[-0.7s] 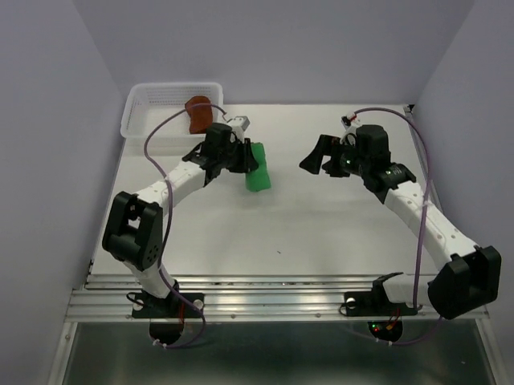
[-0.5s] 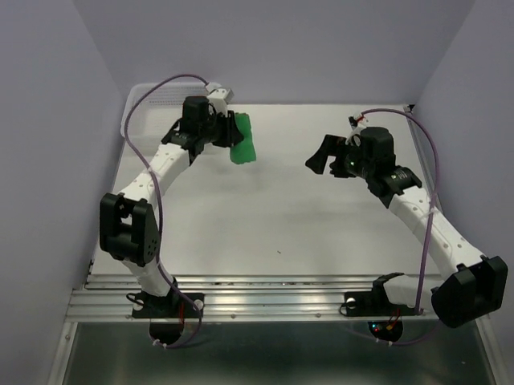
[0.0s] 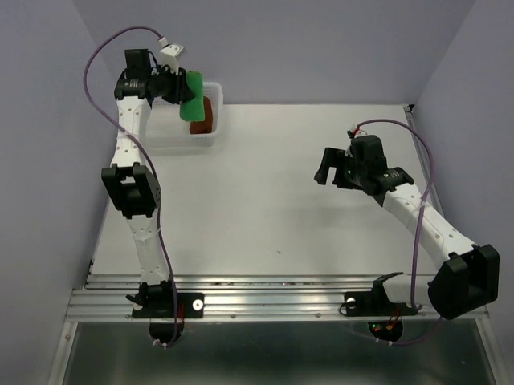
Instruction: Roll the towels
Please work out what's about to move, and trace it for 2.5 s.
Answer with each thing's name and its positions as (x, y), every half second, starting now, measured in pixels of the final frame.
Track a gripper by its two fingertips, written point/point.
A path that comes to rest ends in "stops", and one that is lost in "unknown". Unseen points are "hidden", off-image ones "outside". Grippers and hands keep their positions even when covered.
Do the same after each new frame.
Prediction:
green rolled towel: (191, 96) (184, 114) (185, 118) (176, 118) stops
robot's left gripper: (189, 95)/(194, 97) (181, 114)/(185, 115) (182, 120)/(186, 121) (174, 120)/(178, 120) (164, 118)/(180, 118) (153, 93)/(174, 89)
robot's right gripper: (316, 177)/(341, 180) (315, 185)/(340, 189) (313, 189)/(338, 193) (312, 192)/(337, 197) (311, 193)/(336, 197) (315, 180)/(340, 186)

